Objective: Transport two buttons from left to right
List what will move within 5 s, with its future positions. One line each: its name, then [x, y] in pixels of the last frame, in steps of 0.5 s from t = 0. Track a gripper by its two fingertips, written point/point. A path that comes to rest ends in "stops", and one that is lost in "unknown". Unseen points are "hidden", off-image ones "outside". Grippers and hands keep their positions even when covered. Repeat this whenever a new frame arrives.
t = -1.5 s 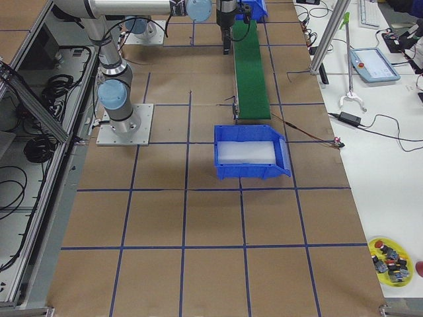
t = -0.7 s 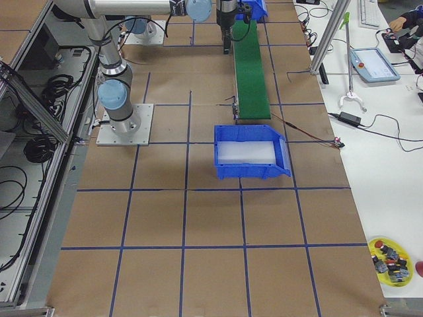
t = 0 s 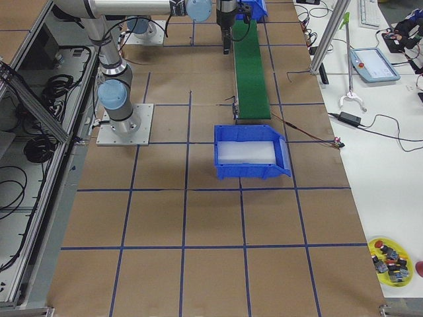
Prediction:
robot's left gripper: outside outside outside outside outside [228, 4]/[229, 11] [228, 6]/[228, 13] [229, 7]/[230, 12] [231, 4]/[232, 7] outside outside

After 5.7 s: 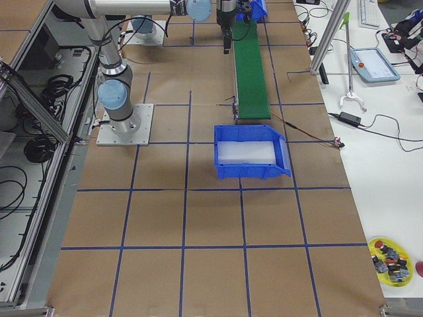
yellow-capped push button: hidden hidden [246, 28] [246, 31] [246, 33] [246, 35] [247, 38] [247, 41] [247, 43] [247, 46] [248, 48]
robot's left gripper: outside/[244, 3] [246, 21]/[247, 24] [244, 28]/[245, 32] [245, 21]/[248, 29] [245, 5]/[248, 13] outside/[248, 1] outside outside outside outside/[244, 6] [243, 4]/[244, 11]

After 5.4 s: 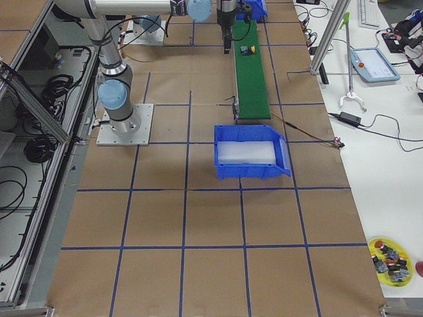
yellow-capped push button: [248, 50] [248, 53] [248, 55] [249, 58] [249, 60] [249, 63] [250, 65] [250, 68] [250, 70] [251, 73] [251, 76]
robot's left gripper: [243, 6]/[244, 12] [245, 5]/[246, 8] outside outside outside [244, 3]/[246, 7] [243, 19]/[245, 22] [243, 24]/[245, 27] [244, 13]/[248, 20] [238, 0]/[242, 8] outside/[230, 0]
robot's right gripper: [225, 40]/[227, 53] [225, 40]/[227, 53] [225, 40]/[227, 53] [225, 40]/[227, 53] [225, 40]/[227, 53] [226, 43]/[228, 57] [238, 51]/[240, 64] [241, 55]/[243, 68] [242, 55]/[244, 69] [246, 59]/[248, 72] [249, 67]/[251, 80]

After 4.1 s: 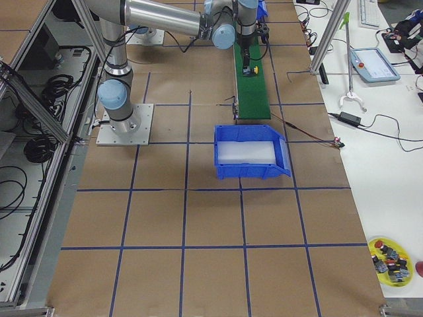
yellow-capped push button: [251, 71] [251, 73] [251, 76] [251, 79] [254, 81] [257, 85] [261, 88] [259, 101] [253, 123] [242, 141] [237, 150]
robot's left gripper: [244, 10]/[248, 18] outside/[239, 6] outside stops
robot's right gripper: [243, 55]/[245, 68] [247, 60]/[248, 74] [250, 68]/[251, 81] [250, 72]/[251, 86] [248, 76]/[249, 90] [248, 84]/[249, 93] [255, 87]/[256, 92] [257, 100]/[258, 106] [246, 124]/[247, 131] [234, 143]/[235, 150] [231, 150]/[232, 157]

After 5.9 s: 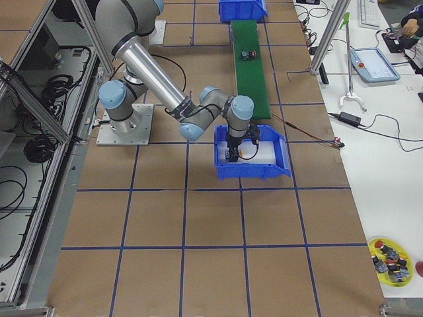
red-capped push button: [249, 55] [249, 58] hidden hidden hidden [251, 69] [251, 72] [251, 75] [251, 78] [252, 81] [252, 84]
robot's right gripper: [229, 149]/[231, 161] [236, 143]/[238, 159] [253, 123]/[254, 139] [255, 88]/[255, 103] [250, 64]/[251, 78] [248, 58]/[249, 71] [248, 60]/[249, 73] [249, 63]/[250, 76] [250, 67]/[250, 81] [250, 72]/[250, 85] [250, 75]/[250, 88]

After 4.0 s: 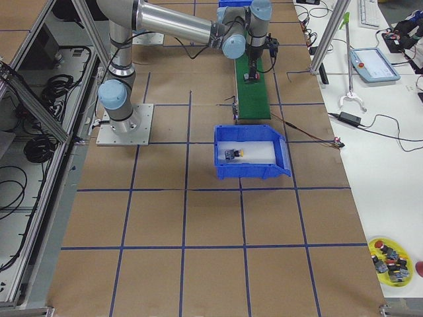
red-capped push button: [251, 77] [252, 81] [252, 84] [253, 87] [254, 89] [256, 96] [259, 107] [261, 120] [258, 141] [256, 151] [255, 154]
robot's right gripper: [250, 67]/[250, 80] [250, 71]/[250, 85] [250, 74]/[250, 88] [250, 80]/[251, 93] [249, 89]/[249, 95] [253, 87]/[253, 93] [256, 98]/[256, 105] [256, 119]/[257, 127] [252, 141]/[253, 149] [250, 149]/[251, 157] [251, 152]/[252, 159]

